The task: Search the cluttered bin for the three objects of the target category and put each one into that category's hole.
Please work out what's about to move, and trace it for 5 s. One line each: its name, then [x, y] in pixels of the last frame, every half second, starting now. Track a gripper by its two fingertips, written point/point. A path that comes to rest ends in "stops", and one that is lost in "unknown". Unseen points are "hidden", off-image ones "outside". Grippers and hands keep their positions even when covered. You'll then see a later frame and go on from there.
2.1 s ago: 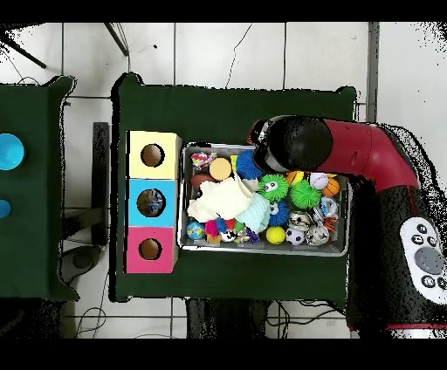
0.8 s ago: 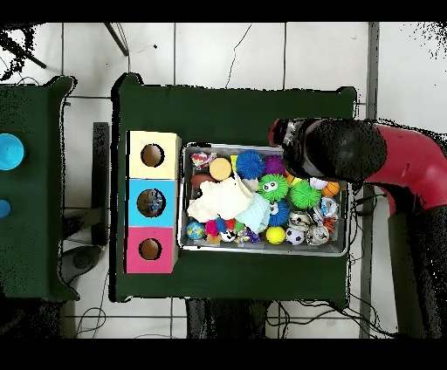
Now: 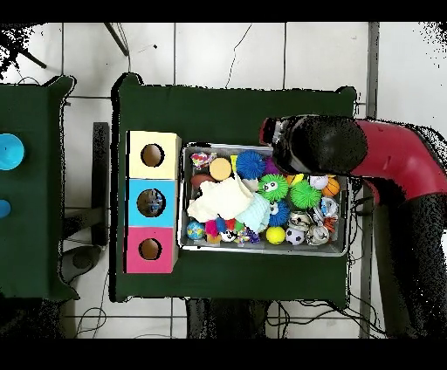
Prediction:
gripper: [274, 128]/[290, 131] [271, 127]/[287, 130] [277, 144]/[292, 149] [280, 166]/[291, 178] [295, 164]/[305, 178] [308, 156]/[317, 170] [315, 154]/[323, 168] [326, 148]/[334, 161] [314, 150]/[321, 164] [300, 153]/[308, 166] [301, 153]/[309, 166]

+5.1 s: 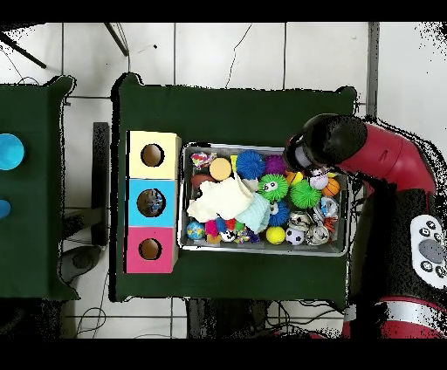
gripper: [302, 154]/[309, 167] [312, 155]/[319, 169] [331, 140]/[337, 154] [327, 145]/[334, 158] [326, 150]/[332, 164] [328, 147]/[335, 160] [323, 152]/[330, 165] [314, 162]/[321, 174] [306, 167]/[314, 178] [318, 163]/[327, 175] [339, 154]/[347, 168]

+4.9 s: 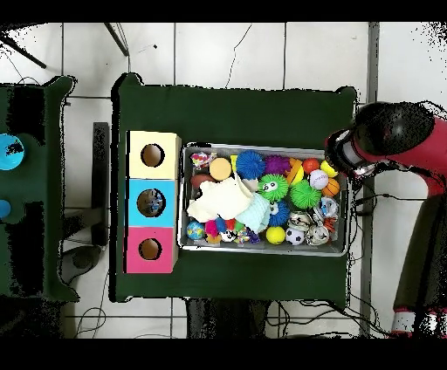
gripper: [337, 155]/[345, 168] [346, 165]/[354, 179] [366, 174]/[374, 189] [366, 180]/[374, 195] [343, 182]/[352, 196] [339, 179]/[348, 194] [336, 178]/[344, 191] [329, 177]/[338, 190] [323, 176]/[332, 190] [325, 156]/[334, 169] [318, 153]/[329, 163]

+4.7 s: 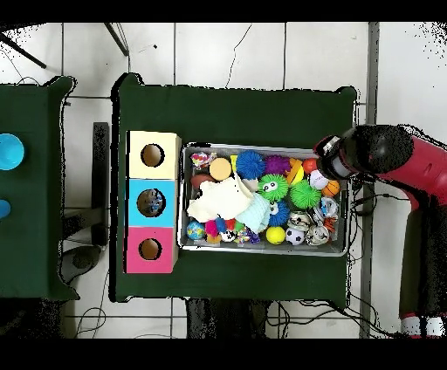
gripper: [323, 154]/[333, 165] [314, 152]/[326, 161] [310, 156]/[322, 164] [313, 148]/[326, 156] [314, 150]/[326, 158] [326, 153]/[339, 162] [330, 157]/[342, 166] [322, 163]/[333, 171] [317, 162]/[329, 170] [315, 156]/[327, 164] [314, 153]/[326, 162]

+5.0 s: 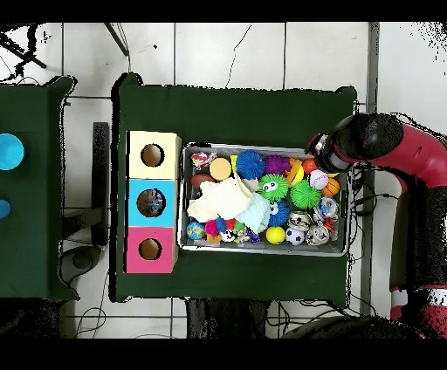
gripper: [314, 154]/[326, 162] [313, 154]/[324, 162] [321, 151]/[334, 159] [329, 153]/[342, 161] [328, 171]/[341, 180] [327, 179]/[340, 188] [329, 181]/[342, 190] [336, 186]/[349, 195] [335, 186]/[348, 195] [329, 183]/[340, 192] [318, 184]/[329, 192]

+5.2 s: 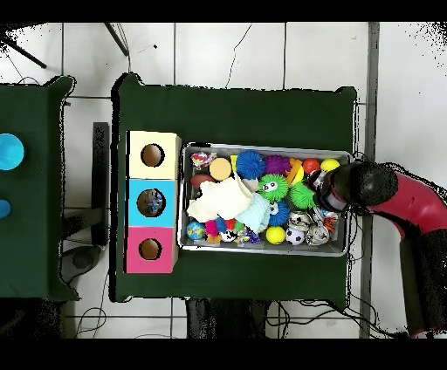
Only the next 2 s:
gripper: [311, 185]/[322, 193] [302, 188]/[314, 195] [310, 190]/[322, 196] [329, 183]/[341, 190] [339, 186]/[352, 194]

